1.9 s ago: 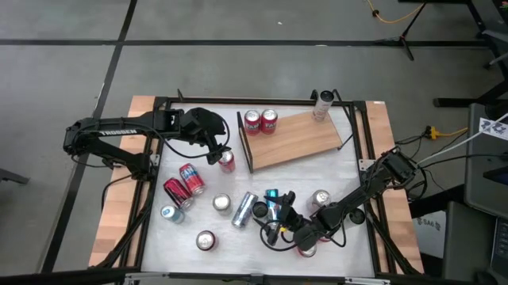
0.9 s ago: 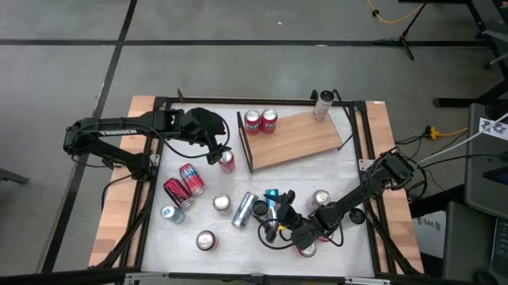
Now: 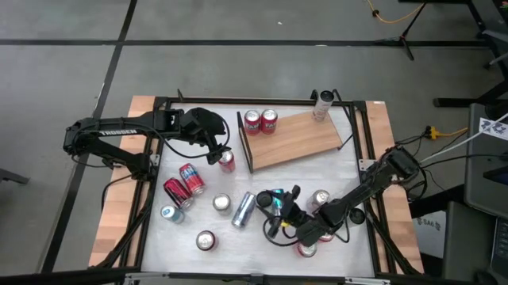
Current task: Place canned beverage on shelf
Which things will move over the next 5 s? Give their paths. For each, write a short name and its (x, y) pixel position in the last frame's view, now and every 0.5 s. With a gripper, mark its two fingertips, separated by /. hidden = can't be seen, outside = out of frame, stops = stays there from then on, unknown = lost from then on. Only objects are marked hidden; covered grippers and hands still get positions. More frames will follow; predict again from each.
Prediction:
tall silver can with black top: (263, 203) (291, 167) (318, 132) (328, 123) (323, 119) (324, 119) (327, 120) stops
slim teal and silver can: (279, 207) (283, 207) (284, 207) (282, 207) (277, 207) (271, 207) (265, 207) (260, 208) stops
robot's right gripper: (259, 202)/(266, 190) (287, 162)/(298, 152) (319, 124)/(332, 118) (318, 122)/(331, 116) (313, 109)/(324, 102) (324, 112)/(333, 106) (326, 115)/(336, 109) stops

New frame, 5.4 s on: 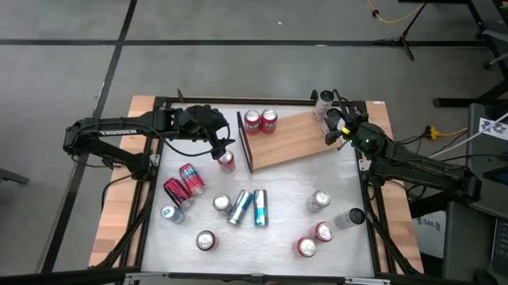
robot's right gripper: (326, 118)/(337, 112) (324, 118)/(339, 111) (326, 112)/(340, 104) (325, 113)/(336, 103) (326, 133)/(328, 131) (330, 132)/(331, 132) (334, 127)/(334, 127) (331, 131)/(331, 131) (333, 127)/(333, 127) stops

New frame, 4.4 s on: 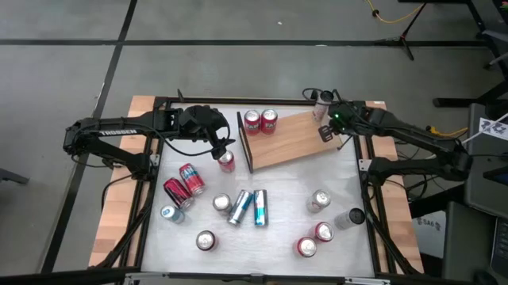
robot's right gripper: (332, 123)/(332, 123) (330, 125)/(330, 125) (329, 131)/(329, 131) (321, 170)/(321, 170) (332, 197)/(332, 196) (334, 203)/(333, 195) (340, 205)/(339, 196) (355, 215)/(356, 203) (360, 225)/(363, 212) stops

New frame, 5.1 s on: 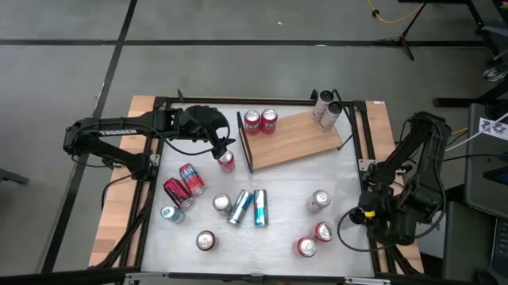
robot's right gripper: (363, 225)/(366, 211) (363, 224)/(366, 210) (364, 224)/(367, 211) (364, 224)/(367, 211) (364, 224)/(367, 211) (364, 225)/(367, 211) (363, 223)/(367, 210) (362, 223)/(366, 210) (361, 227)/(368, 207) (357, 227)/(365, 207) (351, 224)/(359, 204)

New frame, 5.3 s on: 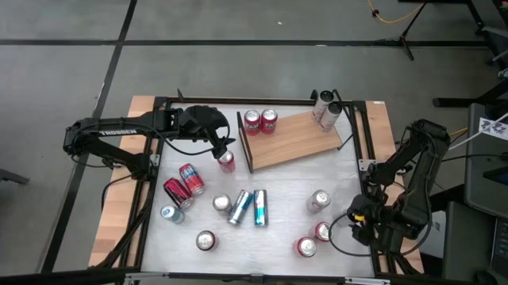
tall silver can with black top: (349, 219) (349, 217) (349, 217) (349, 217) (349, 217) (349, 216) (347, 204) (342, 182) (343, 153) (343, 134) (341, 131)
robot's right gripper: (349, 226)/(358, 207) (348, 224)/(358, 205) (350, 225)/(360, 206) (350, 225)/(360, 206) (350, 225)/(360, 207) (349, 220)/(355, 208) (346, 208)/(353, 197) (341, 187)/(349, 176) (341, 155)/(350, 146) (338, 134)/(347, 125) (339, 127)/(347, 119)

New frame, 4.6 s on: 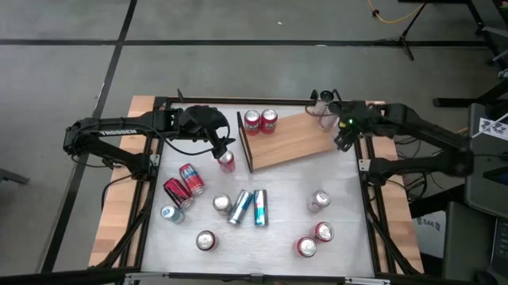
robot's right gripper: (340, 132)/(350, 123) (338, 129)/(347, 121) (337, 129)/(345, 121) (337, 130)/(346, 121) (335, 131)/(343, 122) (334, 132)/(344, 122) (335, 132)/(345, 121) (338, 127)/(349, 115) (340, 113)/(351, 102) (325, 137)/(330, 124) (318, 180)/(320, 164)

